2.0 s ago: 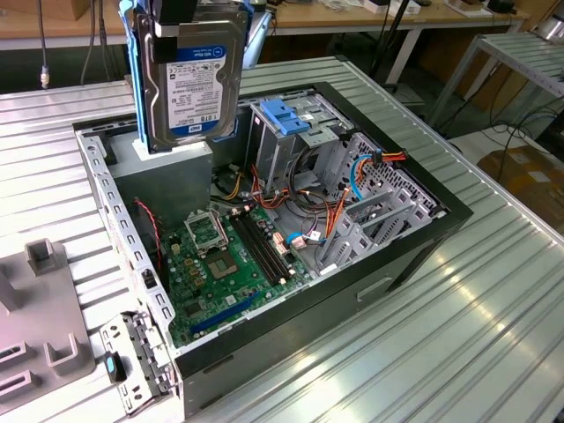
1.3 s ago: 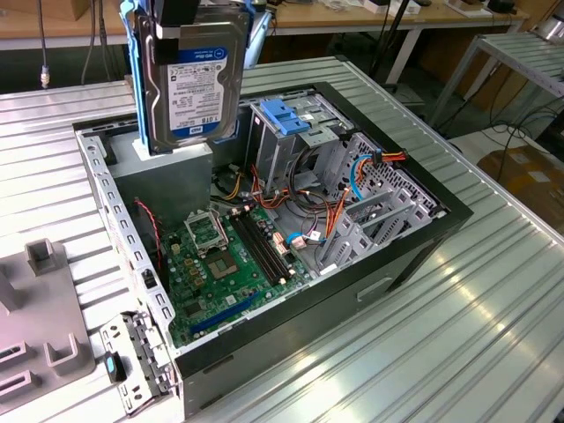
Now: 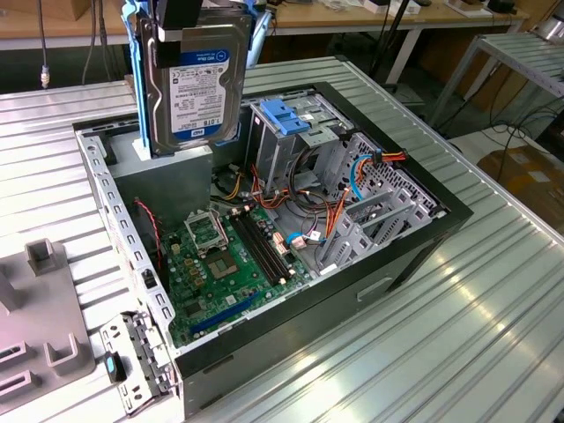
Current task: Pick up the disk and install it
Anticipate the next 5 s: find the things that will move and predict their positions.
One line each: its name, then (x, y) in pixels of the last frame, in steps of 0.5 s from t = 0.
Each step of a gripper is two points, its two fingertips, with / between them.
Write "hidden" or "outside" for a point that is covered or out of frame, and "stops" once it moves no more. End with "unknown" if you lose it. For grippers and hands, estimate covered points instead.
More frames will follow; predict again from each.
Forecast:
hard disk in blue caddy: (191, 81) (192, 83) (193, 84) (194, 85) (195, 87) (196, 88) (197, 89) (199, 91) (201, 94) (202, 96) (206, 101)
gripper: (162, 52)/(173, 68) (163, 54)/(174, 69) (164, 55)/(175, 71) (164, 56)/(175, 72) (165, 57)/(176, 73) (166, 59)/(177, 74) (167, 60)/(179, 76) (169, 62)/(180, 78) (170, 63)/(181, 80) (173, 67)/(184, 84) (176, 73)/(188, 90)

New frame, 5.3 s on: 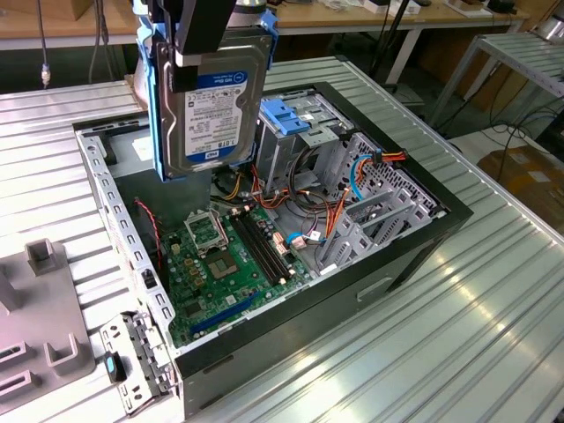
hard disk in blue caddy: (208, 105) (210, 109) (213, 112) (215, 115) (218, 119) (220, 122) (222, 125) (226, 127) (232, 127) (243, 125) (253, 124)
gripper: (178, 75)/(190, 92) (180, 78)/(193, 96) (183, 82)/(195, 99) (185, 85)/(198, 103) (188, 89)/(201, 107) (190, 92)/(203, 111) (192, 95)/(206, 114) (194, 98)/(208, 117) (213, 95)/(228, 114) (225, 93)/(239, 111) (230, 92)/(245, 110)

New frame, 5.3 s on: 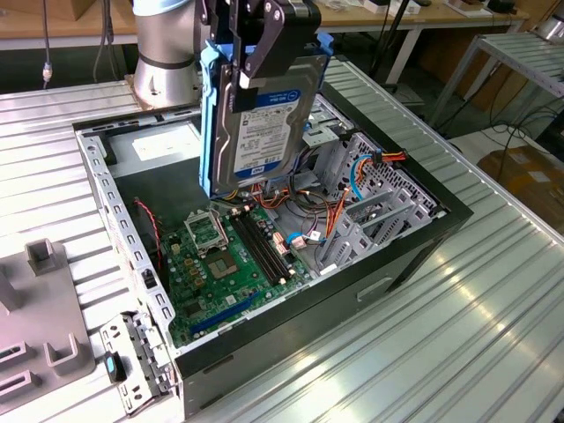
hard disk in blue caddy: (259, 123) (265, 121) (271, 120) (276, 119) (282, 118) (286, 118) (291, 118) (296, 120) (302, 121) (307, 122) (312, 121)
gripper: (233, 92)/(248, 110) (240, 91)/(255, 108) (246, 90)/(261, 107) (251, 89)/(266, 106) (257, 88)/(272, 105) (263, 87)/(278, 104) (267, 89)/(283, 106) (271, 92)/(287, 110) (275, 94)/(291, 111) (284, 92)/(300, 109) (292, 91)/(308, 108)

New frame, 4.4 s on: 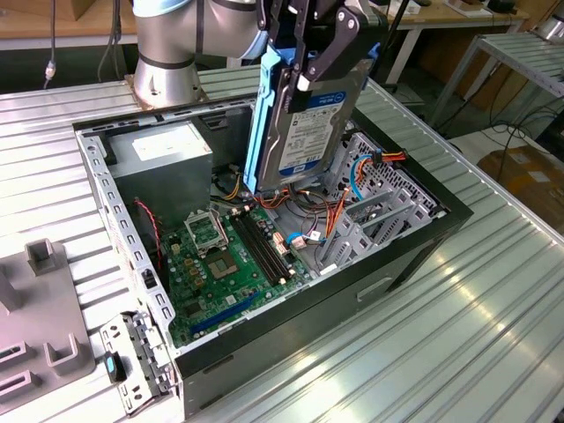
hard disk in blue caddy: (306, 123) (312, 121) (316, 120) (321, 119) (325, 118) (329, 117) (333, 117) (336, 118) stops
gripper: (282, 93)/(298, 110) (291, 91)/(307, 108) (297, 90)/(313, 107) (301, 89)/(317, 106) (306, 88)/(323, 105) (313, 87)/(329, 103) (315, 87)/(331, 103) (317, 88)/(334, 104) (319, 90)/(335, 106) stops

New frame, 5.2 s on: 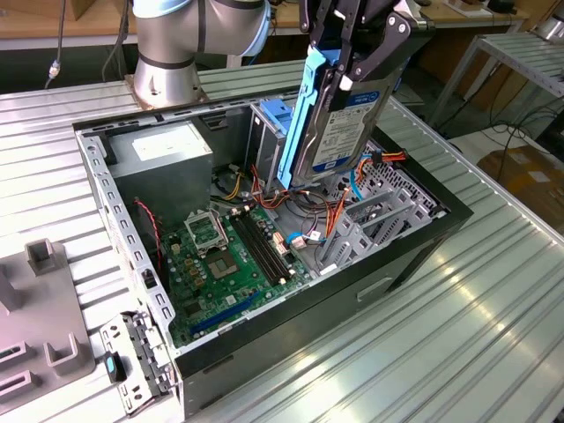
hard disk in blue caddy: (340, 121) (340, 121) (341, 122) (349, 133) (354, 139) (360, 142) (368, 143) (372, 143) (373, 143) (375, 142) (384, 140)
gripper: (320, 91)/(337, 107) (320, 91)/(337, 107) (321, 93)/(338, 109) (330, 104)/(347, 121) (335, 111)/(352, 128) (340, 114)/(358, 131) (351, 115)/(368, 131) (354, 115)/(371, 131) (354, 115)/(371, 131) (356, 115)/(373, 131) (364, 113)/(381, 129)

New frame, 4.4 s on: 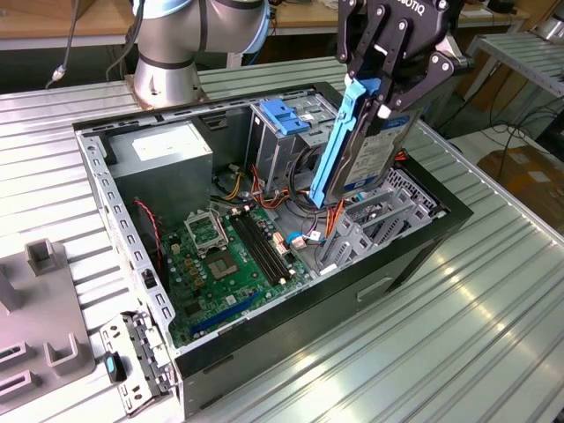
hard disk in blue caddy: (374, 143) (382, 141) (389, 139) (393, 137) (395, 137) (396, 137) (396, 137) (398, 137) (400, 138) stops
gripper: (355, 115)/(372, 131) (362, 114)/(379, 129) (372, 112)/(389, 127) (377, 111)/(394, 126) (377, 111)/(394, 126) (377, 111)/(394, 126) (378, 110)/(395, 125) (384, 111)/(401, 126) (387, 114)/(404, 129) stops

